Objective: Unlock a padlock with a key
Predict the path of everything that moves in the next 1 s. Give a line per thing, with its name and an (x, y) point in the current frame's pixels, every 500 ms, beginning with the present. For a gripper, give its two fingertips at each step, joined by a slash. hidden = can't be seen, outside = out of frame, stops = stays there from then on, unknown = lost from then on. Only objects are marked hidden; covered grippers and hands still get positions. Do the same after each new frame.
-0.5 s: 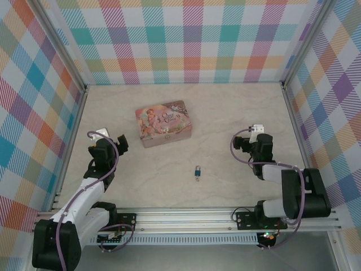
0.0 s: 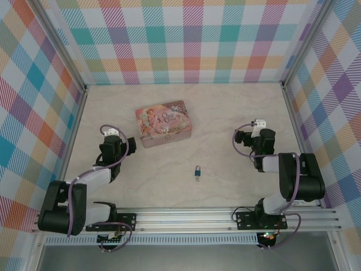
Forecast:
robot's left gripper: (107, 141)/(127, 137) (115, 136)/(134, 135) (113, 132)/(132, 130)

